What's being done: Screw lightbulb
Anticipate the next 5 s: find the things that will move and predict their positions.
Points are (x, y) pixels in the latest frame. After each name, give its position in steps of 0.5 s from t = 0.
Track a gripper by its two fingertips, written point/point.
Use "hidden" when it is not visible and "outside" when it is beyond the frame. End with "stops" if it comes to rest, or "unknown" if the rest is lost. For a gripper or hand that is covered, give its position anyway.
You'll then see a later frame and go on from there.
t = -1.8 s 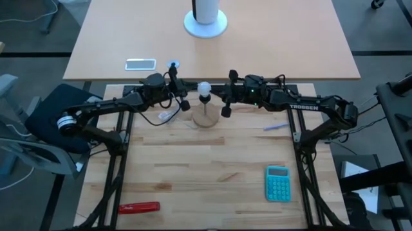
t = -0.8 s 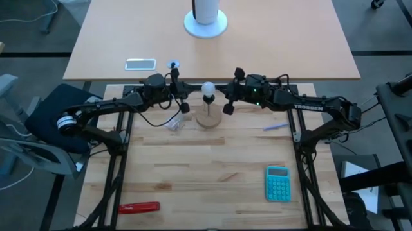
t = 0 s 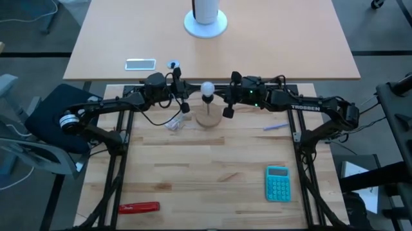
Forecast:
robot's left gripper: (201, 88)/(201, 88) (201, 88)/(201, 88) (197, 80)/(197, 80) (199, 83)/(199, 83) (202, 92)/(202, 92) (197, 81)/(197, 81) (202, 89)/(202, 89) (202, 90)/(202, 90) (200, 85)/(200, 85) (202, 90)/(202, 90) (203, 96)/(203, 96)

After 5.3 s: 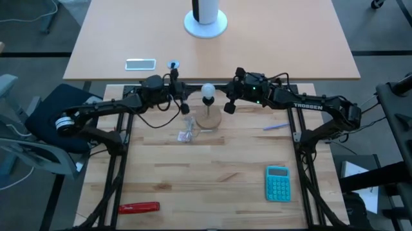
robot's right gripper: (217, 87)/(217, 87) (214, 92)/(214, 92) (216, 89)/(216, 89) (215, 95)/(215, 95) (214, 93)/(214, 93) (217, 89)/(217, 89) (214, 94)/(214, 94) (213, 93)/(213, 93) (216, 92)/(216, 92) (217, 98)/(217, 97) (211, 102)/(213, 94)

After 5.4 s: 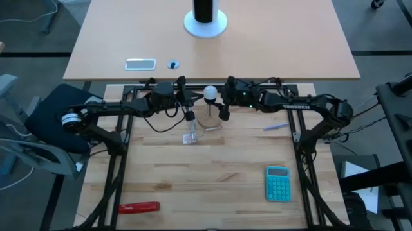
white light bulb: (210, 93) (209, 92) (209, 92) (208, 91) (214, 89) (225, 94) (231, 102) (232, 108) (233, 114) (235, 120) (238, 126)
robot's left gripper: (204, 94)/(204, 94) (204, 95)/(204, 95) (206, 95)/(206, 95) (206, 95)/(206, 95) (205, 94)/(205, 94) (202, 94)/(202, 94) (200, 94)/(200, 94) (200, 94)/(200, 94) (200, 94)/(200, 94) (193, 95)/(193, 95) (176, 105)/(176, 105)
robot's right gripper: (209, 102)/(212, 92) (208, 100)/(210, 90) (208, 98)/(210, 90) (208, 96)/(210, 90) (214, 93)/(215, 87) (227, 98)/(228, 93) (237, 113)/(239, 108) (238, 120)/(240, 116) (236, 122)/(239, 115) (235, 119)/(239, 109) (220, 110)/(222, 99)

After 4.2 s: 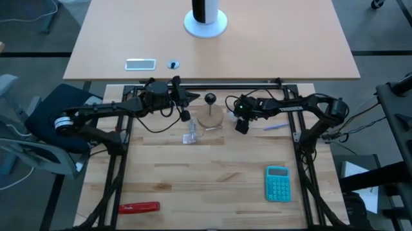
white light bulb: (234, 117) (236, 122) (239, 128) (239, 129) (237, 120) (236, 120) (237, 124) (239, 130) (236, 120) (236, 119) (238, 128)
robot's left gripper: (199, 95)/(199, 95) (188, 100)/(188, 100) (166, 109)/(166, 109) (158, 118)/(158, 118) (156, 122)/(156, 122) (160, 124)/(160, 124) (164, 127)/(164, 127) (168, 130)/(168, 130) (169, 132)/(169, 132) stops
robot's right gripper: (237, 122)/(240, 114) (231, 113)/(234, 104) (222, 110)/(224, 98) (239, 113)/(241, 102) (253, 122)/(254, 112) (264, 131)/(264, 121) (267, 144)/(264, 135) stops

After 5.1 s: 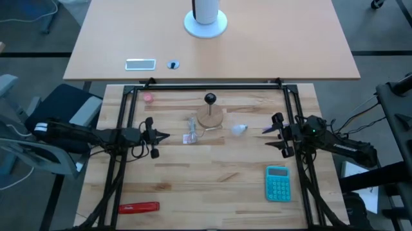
white light bulb: (239, 130) (237, 127) (236, 119) (237, 122) (238, 126) (238, 128) (238, 129) (238, 129) (238, 128) (236, 123) (236, 121)

